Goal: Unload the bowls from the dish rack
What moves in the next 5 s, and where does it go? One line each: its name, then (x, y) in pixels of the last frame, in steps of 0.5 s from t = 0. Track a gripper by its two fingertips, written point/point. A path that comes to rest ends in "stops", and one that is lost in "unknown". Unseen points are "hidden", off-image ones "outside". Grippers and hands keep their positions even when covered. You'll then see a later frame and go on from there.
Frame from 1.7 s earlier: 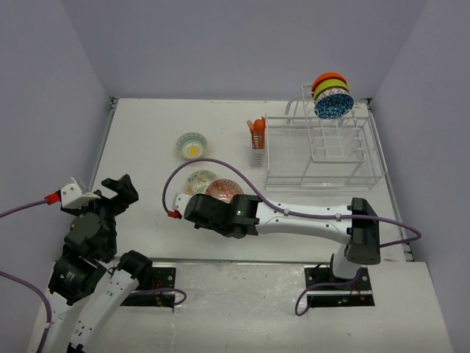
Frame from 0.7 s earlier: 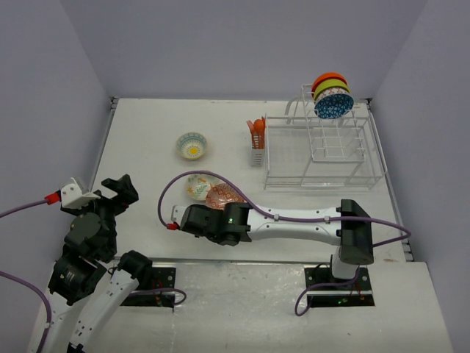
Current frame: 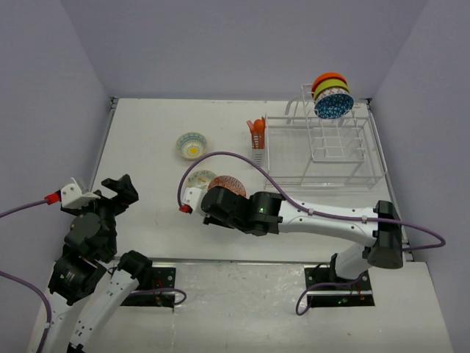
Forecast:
red patterned bowl: (226, 193) (220, 176) (210, 177) (203, 182) (203, 183) hidden (203, 183) stops
robot's right gripper: (221, 209)/(221, 209) (219, 187)/(219, 187) (197, 190)/(197, 190) (201, 195)/(201, 195) (198, 199)/(200, 187) (194, 186)/(196, 179) (288, 99)/(313, 103) (331, 92)/(332, 113) (332, 90)/(330, 105) (336, 92)/(335, 96) (336, 89)/(335, 93)

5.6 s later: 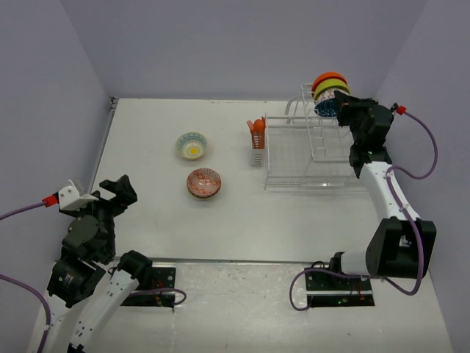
blue patterned bowl: (333, 102) (309, 96) (285, 90) (261, 84) hidden hidden (189, 139) (189, 138) (189, 138) hidden hidden
robot's right gripper: (336, 92)/(336, 93) (343, 89)/(343, 89) (314, 88)/(314, 88) (212, 93)/(213, 93) (191, 151)/(192, 150) (186, 153)/(187, 153) (187, 154)/(187, 153) (187, 153)/(187, 153) (187, 152)/(187, 152) (190, 156)/(191, 153) (189, 158)/(191, 147)

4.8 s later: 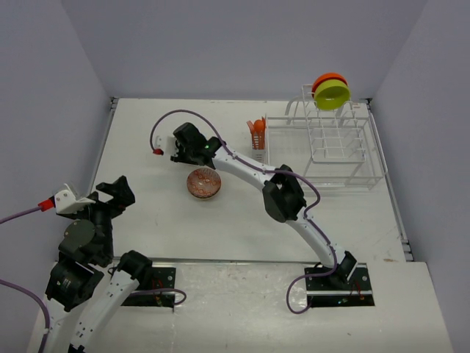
lime green bowl: (332, 95) (332, 95) (332, 95) (332, 95) (332, 95) (332, 95) (334, 93) (316, 86) (276, 112) (237, 199) (238, 216)
robot's right gripper: (190, 157)/(191, 149) (183, 142)/(187, 129) (280, 78)/(307, 79) (334, 83)/(338, 105) (335, 79)/(332, 98) (334, 83)/(333, 85) (339, 90)/(339, 90) (343, 77)/(342, 77) (247, 119)/(247, 119) (230, 218)/(230, 218) (231, 229)/(231, 229)

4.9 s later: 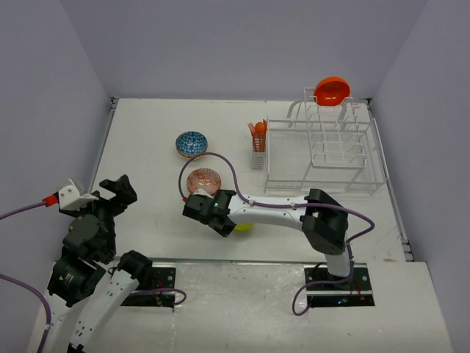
robot's left gripper: (98, 190)/(124, 175) (98, 189)/(125, 175) (99, 189)/(126, 174) (104, 186)/(132, 172) (107, 184)/(135, 170) (108, 183)/(136, 169) (109, 182)/(137, 169) (110, 181)/(138, 168) (112, 180)/(140, 168) stops
robot's right gripper: (231, 227)/(231, 226) (224, 236)/(234, 222) (217, 203)/(240, 184) (274, 144)/(300, 141) (310, 109)/(330, 116) (330, 79)/(338, 97) (343, 71)/(341, 95) (340, 73)/(337, 92) (339, 75)/(337, 83) (335, 79)/(335, 79) (341, 77)/(341, 77)

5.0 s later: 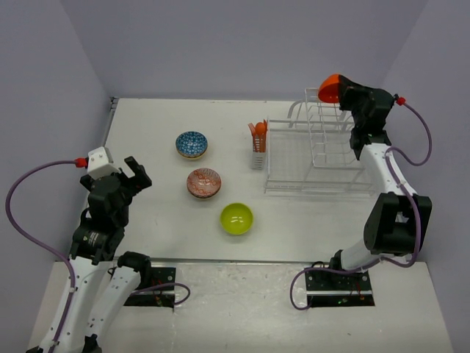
orange bowl: (336, 88) (337, 82) (338, 73) (335, 68) (317, 75) (249, 141) (237, 190) (238, 211) (236, 219) stops
robot's right gripper: (340, 78)/(340, 78) (342, 73)/(342, 73) (346, 66)/(346, 66) (344, 62)/(344, 62) (317, 69)/(317, 69) (236, 154)/(236, 154) (233, 206)/(233, 206) (231, 224)/(231, 224) (231, 233)/(231, 233) (229, 239)/(233, 229) (224, 230)/(240, 205)

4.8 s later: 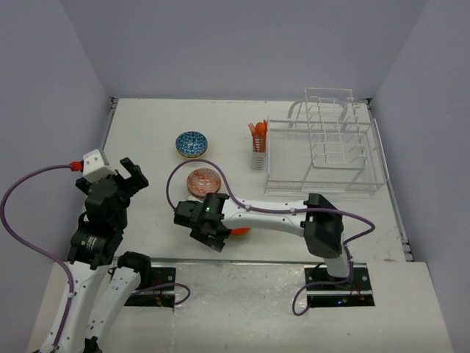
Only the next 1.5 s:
robot's right gripper: (224, 240)/(236, 218) (276, 174)/(305, 168) (320, 177)/(351, 182) (331, 182)/(360, 190)

